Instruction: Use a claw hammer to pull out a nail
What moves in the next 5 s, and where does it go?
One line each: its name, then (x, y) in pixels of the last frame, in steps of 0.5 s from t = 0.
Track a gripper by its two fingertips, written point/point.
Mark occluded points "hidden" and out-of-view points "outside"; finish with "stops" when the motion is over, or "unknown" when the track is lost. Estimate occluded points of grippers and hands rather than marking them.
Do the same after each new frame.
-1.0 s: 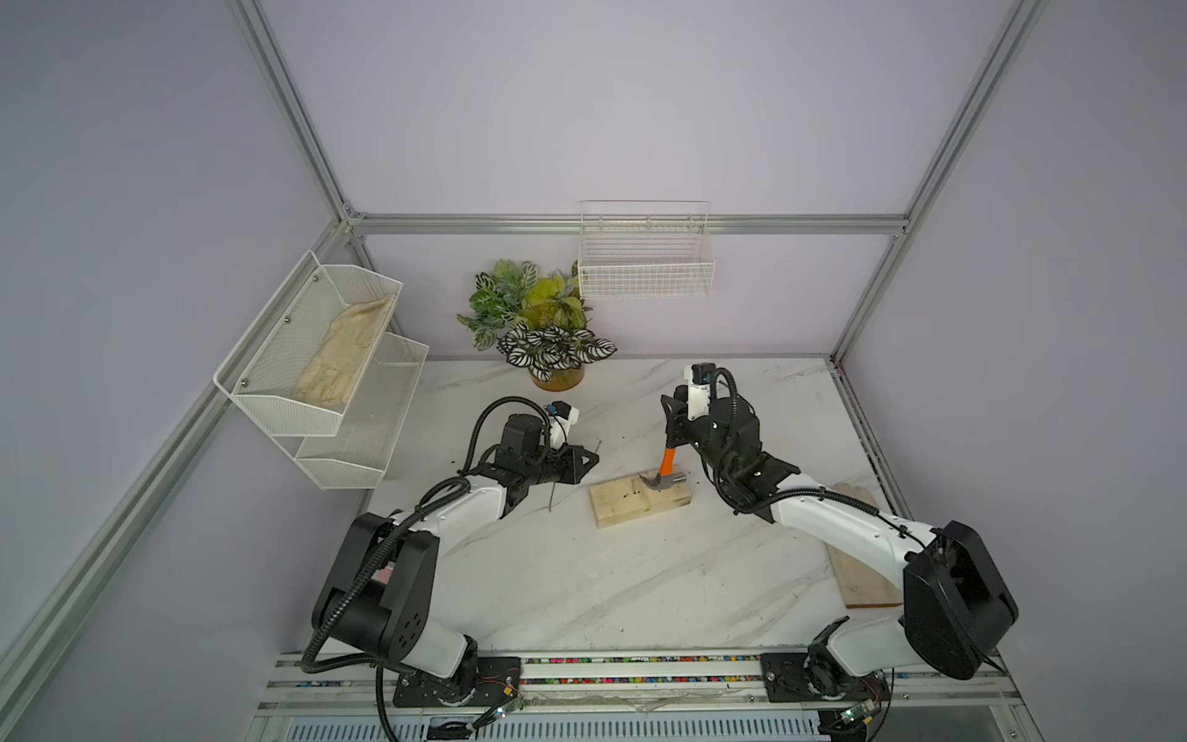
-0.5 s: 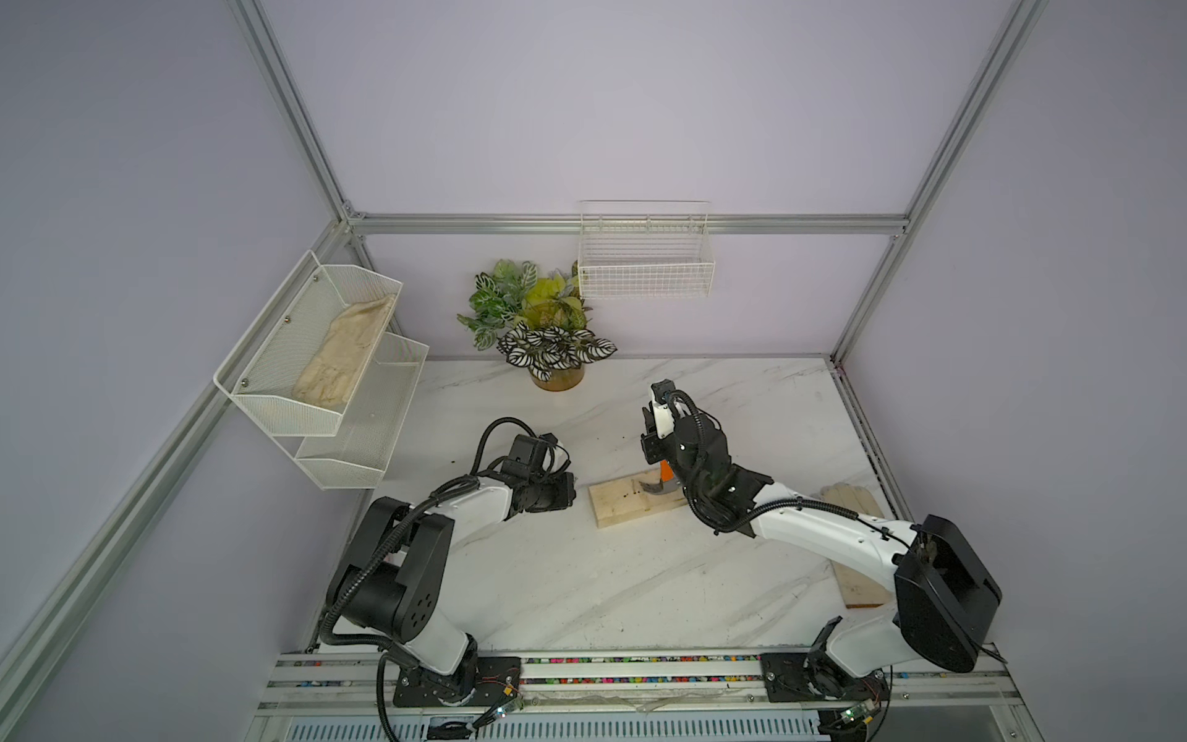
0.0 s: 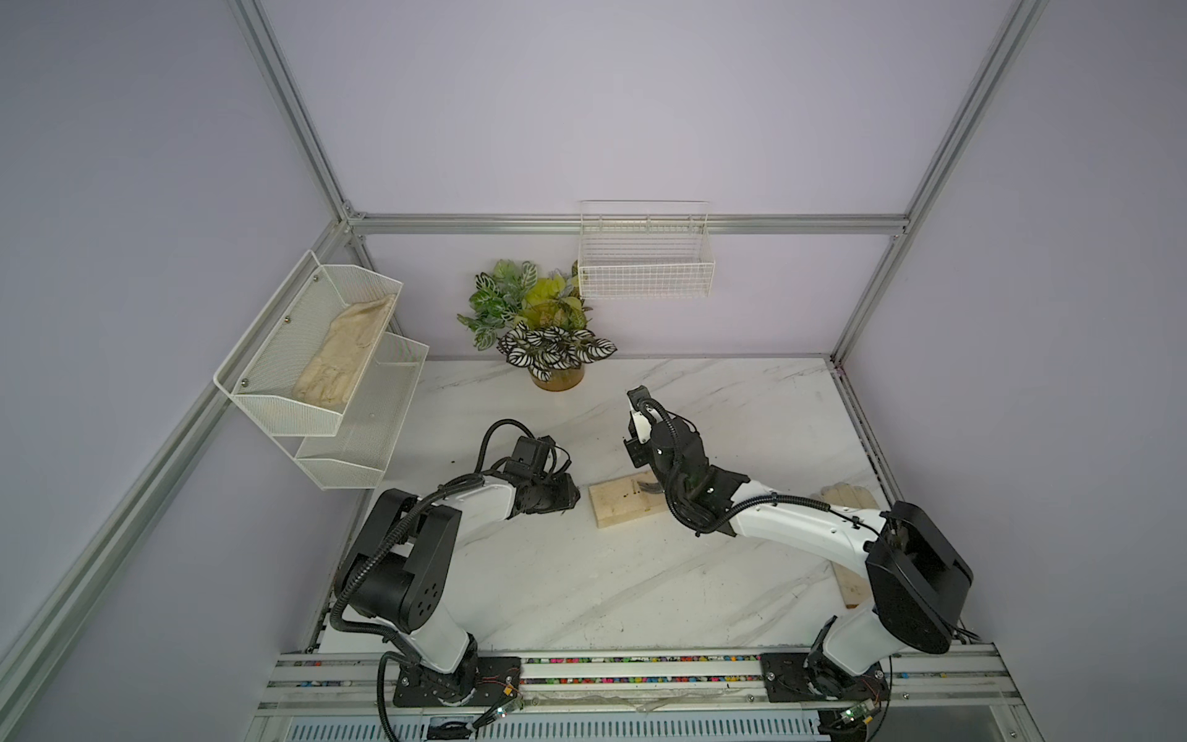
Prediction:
claw hammer with orange and black handle: (649, 462) (641, 462) (637, 461) (639, 459) (647, 458) (657, 454) (666, 453) (681, 451) (691, 454) (688, 433) (684, 424)
thin metal nail: (632, 486) (632, 486) (631, 485) (629, 484) (631, 484) (632, 482) (634, 479) (638, 477) (642, 472) (641, 459) (641, 459)
robot's left gripper: (564, 499)/(578, 496) (575, 489)/(591, 486) (587, 494)/(602, 491) (585, 506)/(603, 504) (589, 505)/(605, 503) (592, 502)/(607, 500) (594, 501)/(607, 499) (594, 500)/(607, 498) (594, 499)/(607, 497) (597, 489)/(610, 488) (617, 473)/(627, 479)
robot's right gripper: (633, 412)/(643, 407) (622, 412)/(632, 408) (617, 412)/(627, 408) (621, 409)/(631, 406) (642, 404)/(653, 403) (657, 401)/(667, 400) (673, 398)/(682, 399) (705, 399)/(713, 402) (731, 407)/(738, 411) (718, 387)/(725, 391) (703, 369)/(711, 371)

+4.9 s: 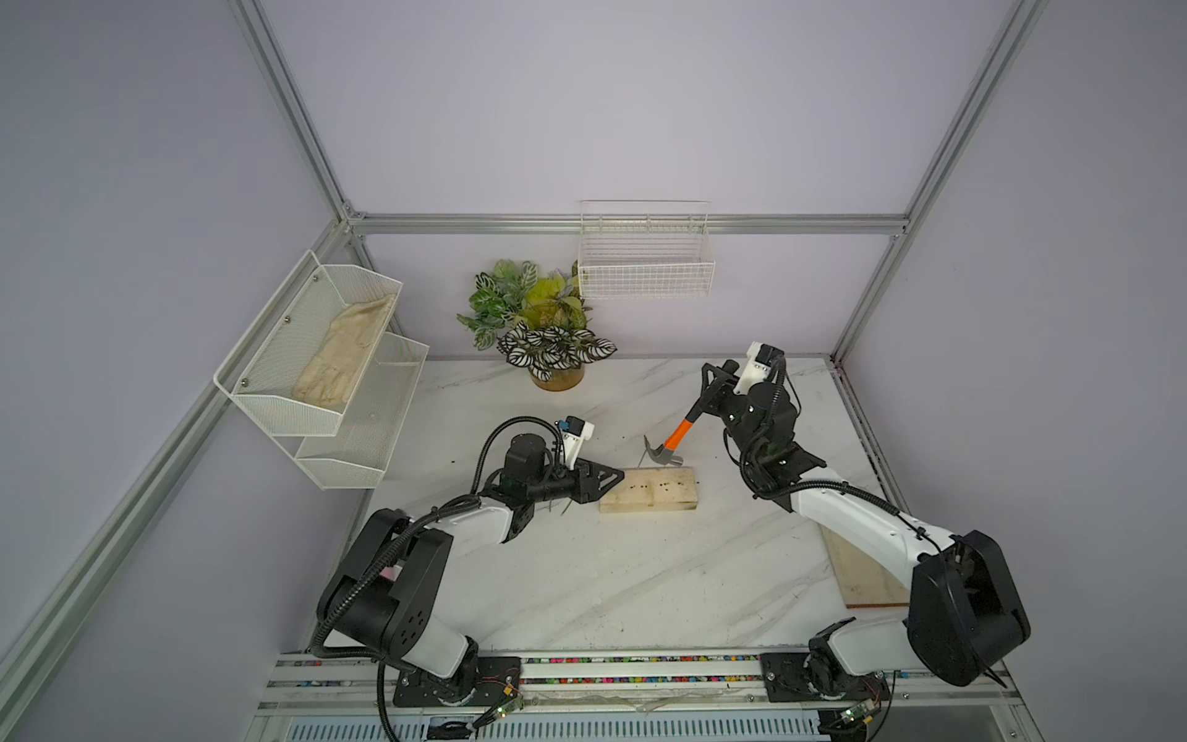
claw hammer with orange and black handle: (684, 423) (680, 428) (679, 436) (681, 438) (703, 451) (710, 469) (716, 486) (721, 503) stops
thin metal nail: (642, 456) (639, 471) (640, 480) (642, 479) (634, 471) (597, 488) (568, 501) stops
robot's left gripper: (613, 471)/(623, 475) (632, 484)/(640, 496) (641, 484)/(644, 489) (643, 487)/(644, 488) (636, 480)/(636, 481) (570, 497)/(571, 497) (554, 510)/(555, 510) (553, 507)/(564, 506) (547, 503)/(570, 502) (528, 486)/(565, 481) (455, 471)/(502, 463)
robot's right gripper: (706, 365)/(714, 368) (692, 370)/(699, 372) (688, 375)/(696, 377) (691, 378)/(698, 380) (708, 391)/(717, 392) (714, 413)/(724, 413) (704, 430)/(714, 429) (706, 451)/(715, 450) (706, 453)/(715, 452) (699, 452)/(726, 451) (745, 427)/(789, 435)

